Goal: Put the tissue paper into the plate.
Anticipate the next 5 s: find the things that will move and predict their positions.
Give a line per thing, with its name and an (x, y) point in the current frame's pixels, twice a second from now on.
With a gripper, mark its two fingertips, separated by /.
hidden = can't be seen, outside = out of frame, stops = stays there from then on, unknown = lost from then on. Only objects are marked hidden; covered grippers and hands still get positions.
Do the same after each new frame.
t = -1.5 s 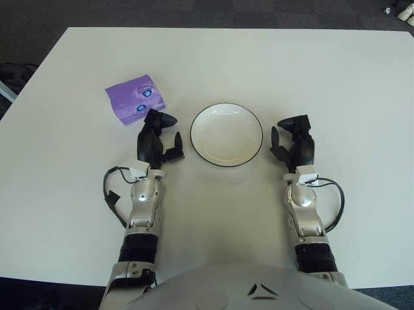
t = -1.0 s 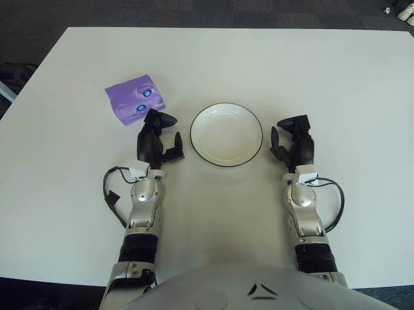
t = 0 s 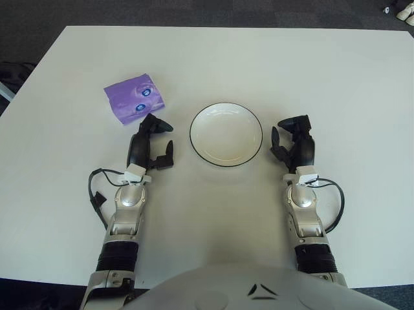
left gripper: (171, 141)/(173, 129) (163, 131)/(166, 119) (154, 121)/(159, 108) (148, 115)/(135, 94) (157, 93)/(131, 32) (161, 105)/(148, 46) (166, 102)/(160, 45) (169, 105)/(167, 54) (172, 106)/(173, 62) (171, 107)/(174, 67) (172, 109)/(175, 67)

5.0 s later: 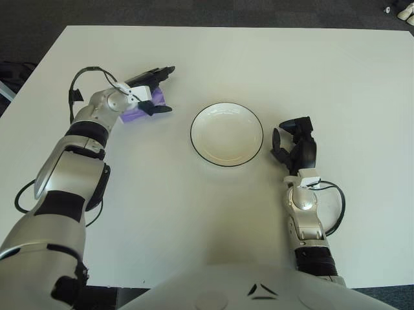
left gripper: (172, 109)/(175, 67) (171, 114)/(174, 68) (169, 119)/(174, 68) (166, 119)/(169, 64) (160, 117)/(160, 57) (155, 114)/(152, 49) (155, 114)/(152, 49) (155, 114)/(151, 53) (157, 120)/(155, 70) (157, 119)/(156, 70) (158, 118)/(158, 70)

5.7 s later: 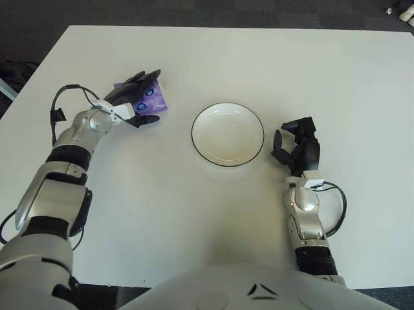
purple tissue pack: (140, 98) (142, 99) (142, 99) (142, 99) (142, 99) (145, 97) (150, 94) (158, 92) (177, 91) (192, 92) (201, 95)
left gripper: (159, 118)/(160, 70) (162, 117)/(164, 77) (164, 114)/(166, 84) (164, 113)/(167, 87) (165, 109)/(166, 86) (163, 100)/(159, 79) (163, 93)/(156, 74) (167, 90)/(159, 72) (184, 91)/(180, 72) (200, 97)/(200, 77) (209, 104)/(213, 83)

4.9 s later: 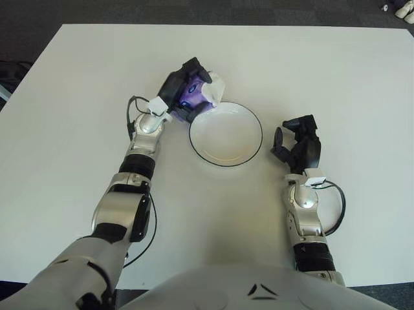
purple tissue pack: (199, 94) (207, 98) (217, 105) (222, 113) (224, 121) (225, 127) (224, 129) (226, 127) stops
left gripper: (208, 103)/(212, 82) (214, 108)/(221, 88) (221, 119)/(232, 100) (223, 132)/(238, 115) (222, 145)/(241, 132) (222, 155)/(242, 144) (225, 155)/(246, 143) (231, 152)/(261, 125) (232, 151)/(266, 110) (233, 150)/(268, 99) (234, 144)/(266, 87)

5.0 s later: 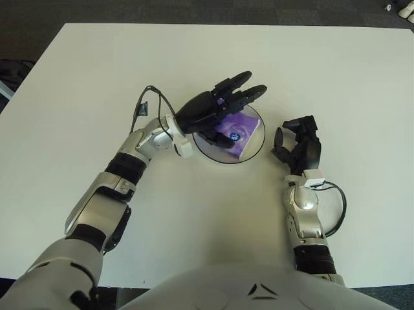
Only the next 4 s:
left gripper: (234, 144)/(266, 87) (218, 119)/(241, 54) (180, 91)/(174, 41) (174, 85)/(172, 55) (170, 83)/(171, 72) (175, 96)/(174, 91) (181, 105)/(181, 99) (182, 117)/(183, 112) (182, 119)/(183, 114)

